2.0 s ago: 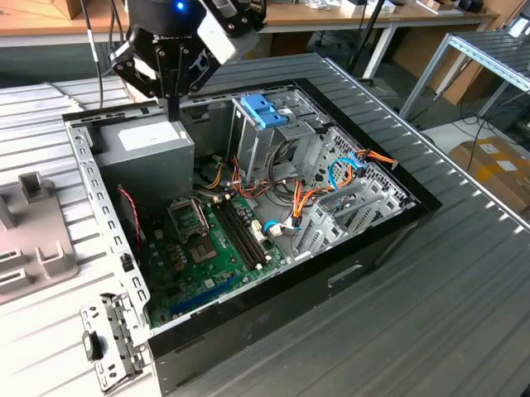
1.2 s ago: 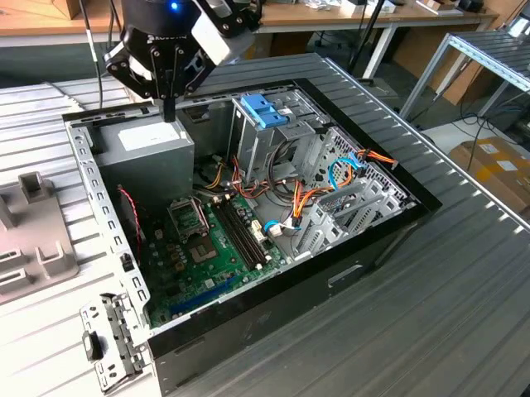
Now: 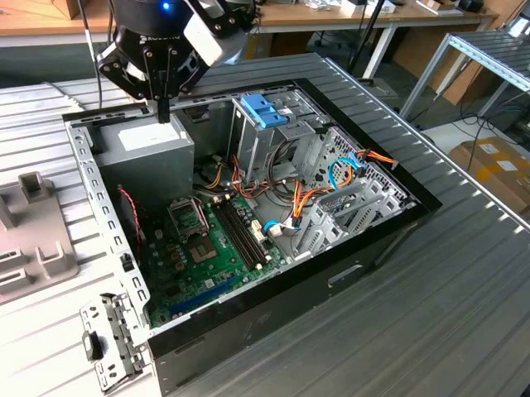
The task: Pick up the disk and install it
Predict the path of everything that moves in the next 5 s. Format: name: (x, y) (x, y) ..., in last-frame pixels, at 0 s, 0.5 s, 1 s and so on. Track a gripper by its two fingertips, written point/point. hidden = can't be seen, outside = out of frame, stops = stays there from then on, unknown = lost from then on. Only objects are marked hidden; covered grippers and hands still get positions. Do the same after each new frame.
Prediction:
gripper: (167, 123)/(167, 123) (165, 124)/(165, 124) (163, 124)/(163, 125) (161, 125)/(161, 125) (159, 125)/(159, 125) (158, 126)/(157, 126) (155, 126)/(154, 127) (151, 127)/(151, 127) (147, 128)/(147, 128) (142, 129)/(142, 129) (137, 131)/(137, 131)

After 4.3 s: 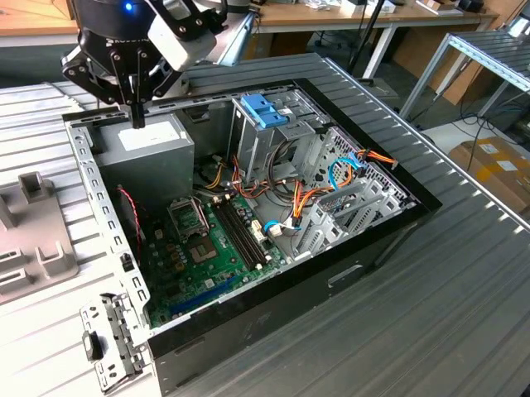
gripper: (144, 129)/(144, 129) (140, 130)/(139, 130) (135, 131)/(135, 131) (132, 132)/(131, 132) (130, 132)/(130, 132) (128, 133)/(128, 133) (126, 133)/(125, 133) (124, 134)/(123, 134) (121, 134)/(121, 135) (118, 135)/(118, 135) (115, 136)/(115, 136)

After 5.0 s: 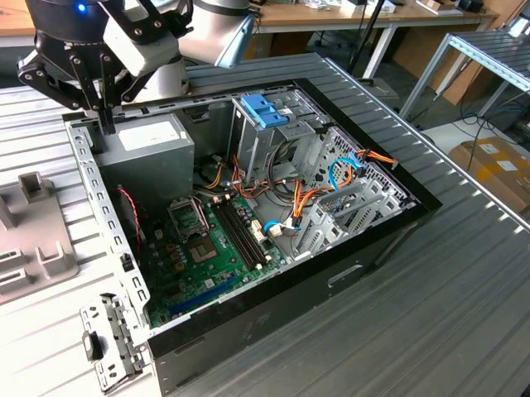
gripper: (115, 136)/(115, 136) (112, 137)/(111, 137) (108, 137)/(108, 138) (105, 138)/(105, 138) (102, 139)/(101, 139) (99, 140)/(98, 140) (96, 140)/(96, 141) (93, 141)/(92, 141) (88, 142)/(87, 143) (84, 143)/(84, 143) (79, 145)/(79, 145)

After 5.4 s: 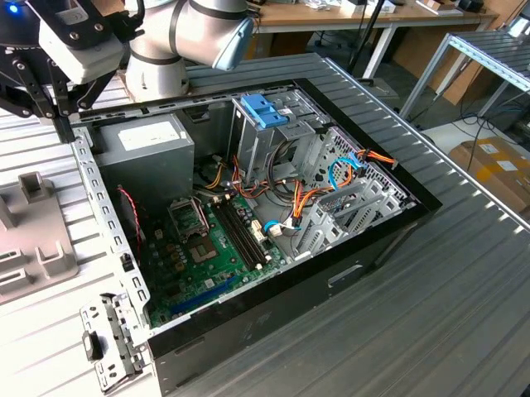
gripper: (75, 145)/(75, 146) (71, 147)/(70, 147) (66, 148)/(65, 148) (61, 149)/(60, 149) (57, 150)/(56, 150) (53, 151)/(53, 151) (49, 152)/(49, 152) (45, 153)/(45, 153) (41, 154)/(40, 154) (37, 155)/(37, 155) (35, 155)/(35, 156)

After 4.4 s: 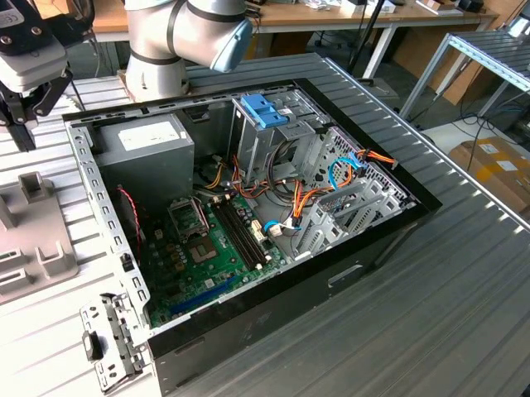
gripper: (38, 155)/(37, 155) (36, 155)/(35, 156) (33, 156)/(32, 156) (30, 157)/(30, 157) (28, 157)/(27, 157) (25, 158)/(24, 158) (22, 159)/(21, 159) (20, 159)/(19, 159) (17, 160)/(16, 160) (15, 160)/(14, 161) (12, 161)/(12, 161)

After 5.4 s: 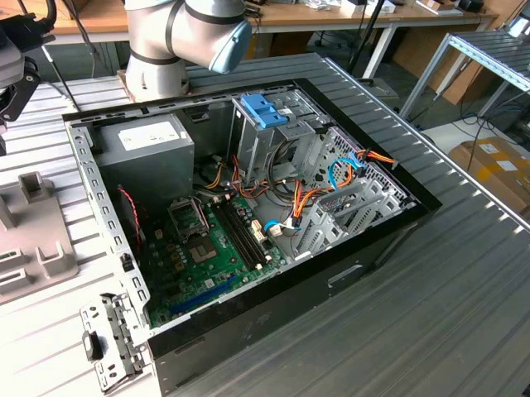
gripper: (10, 162)/(9, 162) (6, 163)/(5, 163) (3, 163)/(2, 163) (1, 164)/outside outside outside outside outside outside stops

